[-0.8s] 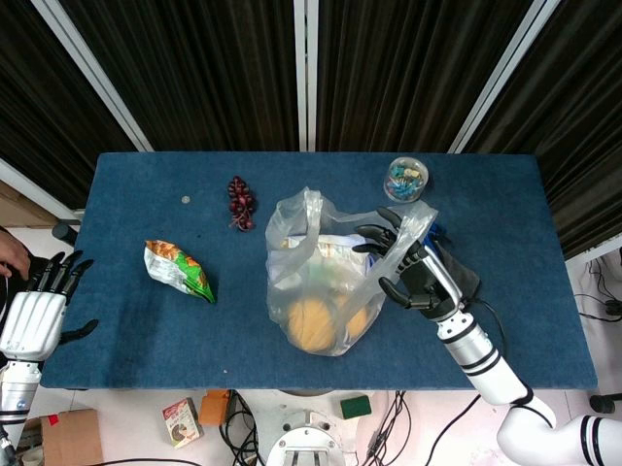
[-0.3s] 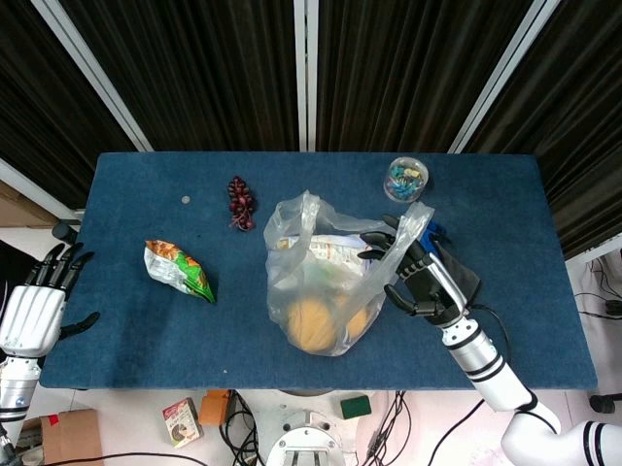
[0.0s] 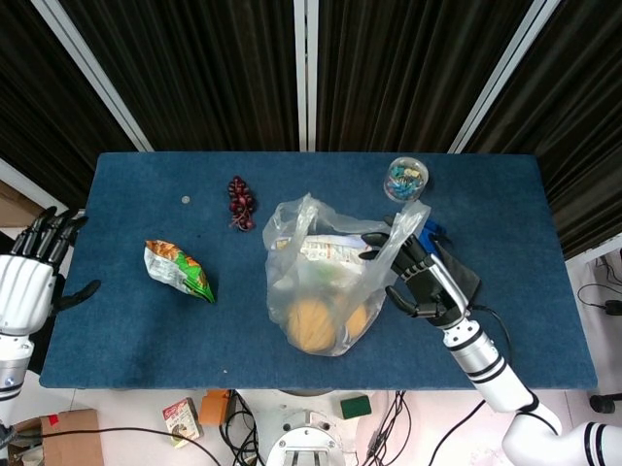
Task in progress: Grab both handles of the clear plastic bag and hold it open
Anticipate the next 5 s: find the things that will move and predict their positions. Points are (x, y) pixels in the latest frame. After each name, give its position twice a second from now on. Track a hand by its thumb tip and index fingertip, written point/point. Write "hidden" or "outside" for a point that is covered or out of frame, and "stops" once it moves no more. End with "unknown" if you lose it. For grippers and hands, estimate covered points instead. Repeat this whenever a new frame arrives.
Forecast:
left robot hand: (100, 282)/(87, 217) (163, 228)/(152, 153) (225, 238)/(234, 165) (258, 227)/(275, 152) (277, 221)/(294, 142) (290, 235)/(320, 148) (309, 237)/(332, 145) (309, 248)/(352, 159) (328, 237)/(348, 142) (341, 229)/(344, 127) (344, 224)/(344, 120)
right robot hand: (386, 287)/(359, 255) (375, 287)/(349, 255) (373, 285)/(348, 253) (371, 283)/(347, 252) (369, 282)/(345, 250) (366, 282)/(343, 250) (357, 285)/(334, 254) (358, 287)/(335, 256) (356, 288)/(334, 256) (349, 290)/(327, 257) (332, 291)/(317, 253)
human hand: outside outside (10, 273)/(24, 271) (9, 296)/(25, 296) (18, 285)/(32, 283) (17, 288)/(30, 286) (19, 288)/(32, 286) stops

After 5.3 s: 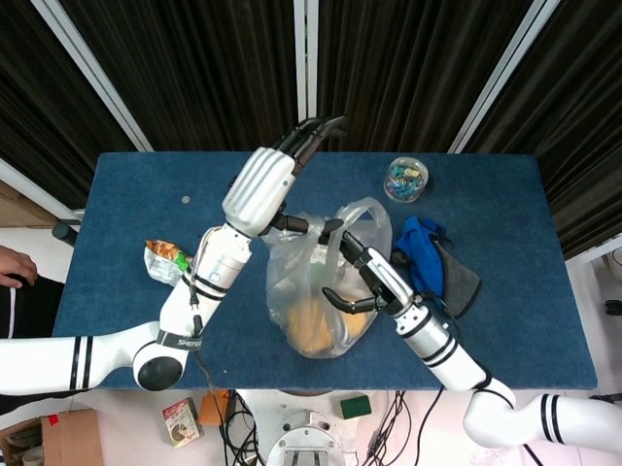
clear plastic bag with groceries: (326, 278) (325, 279) (325, 280) (325, 280) (325, 282) (325, 284) (325, 285) (323, 284) (322, 281) (327, 283) (339, 283)
left robot hand: (343, 222)/(346, 118) (348, 224)/(353, 122) (349, 219)/(354, 116) (349, 217)/(355, 114) (358, 227)/(367, 125) (363, 230)/(376, 128) (360, 222)/(372, 121) (338, 213)/(346, 114) (302, 217)/(315, 127) (272, 221)/(275, 152) (210, 201)/(207, 130)
right robot hand: (324, 288)/(317, 243) (312, 288)/(305, 240) (312, 297)/(289, 238) (317, 299)/(294, 239) (305, 293)/(289, 240) (294, 292)/(286, 247) (285, 298)/(276, 262) (291, 305)/(270, 289) (305, 293)/(290, 287) (324, 258)/(305, 251) (332, 246)/(311, 233)
human hand: (21, 285)/(34, 283) (21, 284)/(34, 283) (19, 285)/(32, 284) (17, 286)/(30, 285) (17, 287)/(30, 285) (17, 287)/(30, 285) (13, 285)/(27, 284) (2, 278)/(17, 277) outside outside outside

